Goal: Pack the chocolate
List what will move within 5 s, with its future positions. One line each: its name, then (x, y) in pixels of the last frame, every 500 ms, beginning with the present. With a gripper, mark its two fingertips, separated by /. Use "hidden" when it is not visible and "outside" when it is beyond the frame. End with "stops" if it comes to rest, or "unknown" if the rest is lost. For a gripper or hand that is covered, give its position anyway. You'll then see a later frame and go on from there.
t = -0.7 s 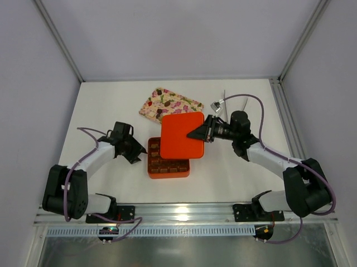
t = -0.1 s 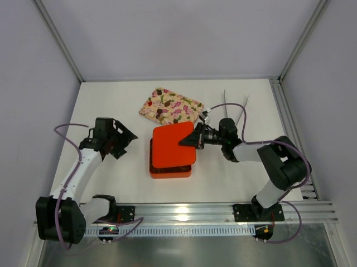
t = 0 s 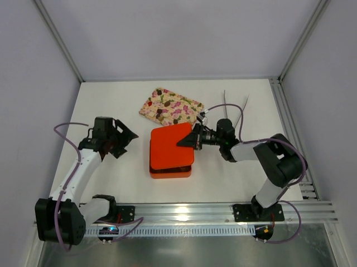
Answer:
orange square lid: (172, 146) (170, 147) (169, 147) (170, 151) (170, 152) (170, 153) stops
robot's left gripper: (127, 149)/(137, 136) (136, 150)/(148, 138) (144, 153)/(157, 142) (145, 155)/(158, 144) (146, 156)/(159, 146) (146, 158)/(159, 148) (147, 159)/(160, 149) (146, 156)/(161, 147) (149, 156)/(164, 148) (152, 154)/(168, 148) (151, 156)/(167, 151)
robot's right gripper: (177, 144)/(177, 144) (173, 145)/(173, 146) (173, 145)/(173, 146) (174, 148)/(174, 149) (174, 150)/(174, 150) (176, 149)/(177, 151) (187, 148)/(187, 150) (192, 146)/(193, 149) (194, 146)/(199, 149) (189, 151)/(197, 153) (187, 153)/(194, 154)

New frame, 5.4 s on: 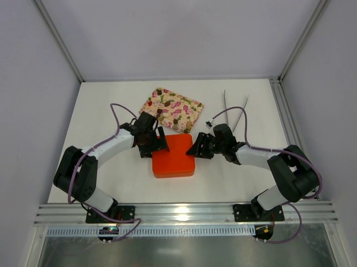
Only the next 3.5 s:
robot's left gripper: (154, 157)/(169, 151) (154, 158)/(169, 152) (154, 157)/(167, 151) (148, 157)/(161, 147) (148, 154)/(157, 145) (153, 142)/(156, 139) (146, 151)/(155, 143) (134, 128)/(149, 121)
robot's right gripper: (187, 154)/(193, 155) (188, 154)/(193, 156) (188, 153)/(193, 155) (184, 151)/(191, 153) (187, 151)/(193, 153) (187, 151)/(194, 154) (191, 149)/(199, 152) (204, 121)/(215, 123)

